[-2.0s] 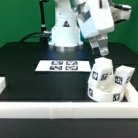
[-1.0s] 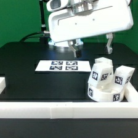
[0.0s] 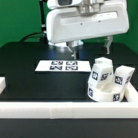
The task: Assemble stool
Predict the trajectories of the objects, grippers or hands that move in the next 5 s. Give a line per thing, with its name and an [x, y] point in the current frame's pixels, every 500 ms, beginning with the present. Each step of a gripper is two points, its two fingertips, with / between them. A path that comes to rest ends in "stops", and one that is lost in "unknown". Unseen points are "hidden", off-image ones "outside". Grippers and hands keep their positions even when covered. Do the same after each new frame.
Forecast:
white stool leg: [100, 75] [100, 75] [100, 75] [100, 75] [100, 75] [99, 76] [97, 76] [97, 76] [97, 77] [98, 79] [100, 79]
white stool leg: [104, 70] [104, 70] [104, 70] [104, 70] [104, 70] [104, 70] [103, 71] [104, 71] [105, 71] [103, 72] [100, 72]
white stool leg: [122, 79] [122, 79] [122, 79] [122, 79] [122, 79] [121, 79] [120, 79] [122, 79] [124, 80] [125, 80] [125, 79]
gripper: [78, 58]/[102, 54] [83, 57]/[106, 53] [86, 60]/[109, 55] [88, 66]/[110, 61] [85, 71]/[107, 66] [90, 72]/[103, 70] [90, 71]/[103, 71] [94, 70]/[105, 74] [97, 69]/[102, 75] [100, 72]/[96, 77] [104, 72]/[95, 78]

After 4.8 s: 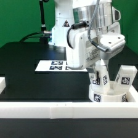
white stool leg: [100, 80] [99, 79] [99, 79] [99, 79] [99, 79] [99, 79] [99, 79] [100, 79] [99, 80] [100, 80] [103, 80]
gripper: [102, 73]/[96, 77] [109, 62]/[100, 70] [106, 56]/[108, 63] [99, 60]/[121, 64] [95, 63]/[122, 63] [90, 68]/[112, 62] [90, 70]/[104, 64] [92, 74]/[107, 67] [94, 73]/[103, 70] [92, 72]/[104, 71] [98, 71]/[111, 72]

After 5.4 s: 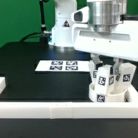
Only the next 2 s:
white round stool seat: [108, 93] [107, 92] [107, 92] [106, 91] [105, 91]
white stool leg: [105, 80] [108, 80] [117, 80] [122, 80] [120, 78]
white stool leg: [97, 72] [96, 73] [95, 76] [97, 76] [95, 78]
white stool leg: [124, 76] [123, 75] [114, 72] [111, 71] [101, 71]
gripper: [101, 70]/[112, 73] [105, 70]/[112, 74] [114, 71]/[112, 74] [130, 70]/[123, 73] [131, 69]/[122, 73]

